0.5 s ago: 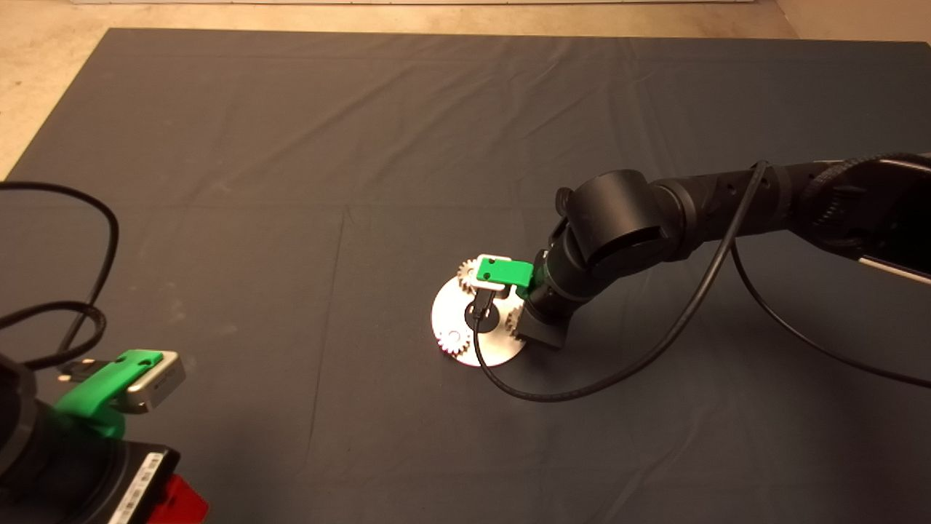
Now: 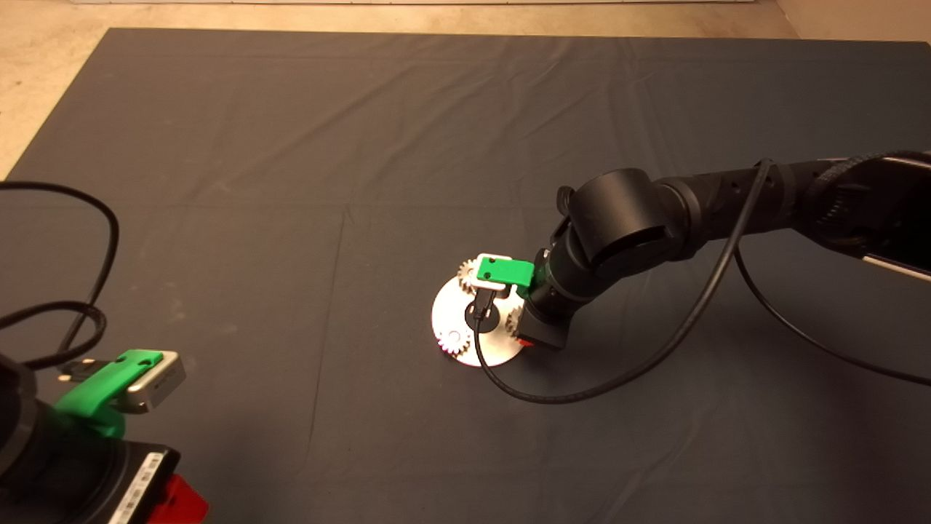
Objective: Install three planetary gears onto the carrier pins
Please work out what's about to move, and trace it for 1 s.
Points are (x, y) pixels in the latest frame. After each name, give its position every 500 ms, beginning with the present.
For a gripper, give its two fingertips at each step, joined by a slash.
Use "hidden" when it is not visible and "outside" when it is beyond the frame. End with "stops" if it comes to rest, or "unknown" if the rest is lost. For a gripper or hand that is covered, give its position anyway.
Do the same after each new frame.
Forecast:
robot's left gripper: (117, 504)/(196, 507) (116, 503)/(200, 507) (140, 492)/(231, 509)
robot's right gripper: (522, 335)/(532, 301) (561, 336)/(580, 299) (673, 380)/(715, 353)

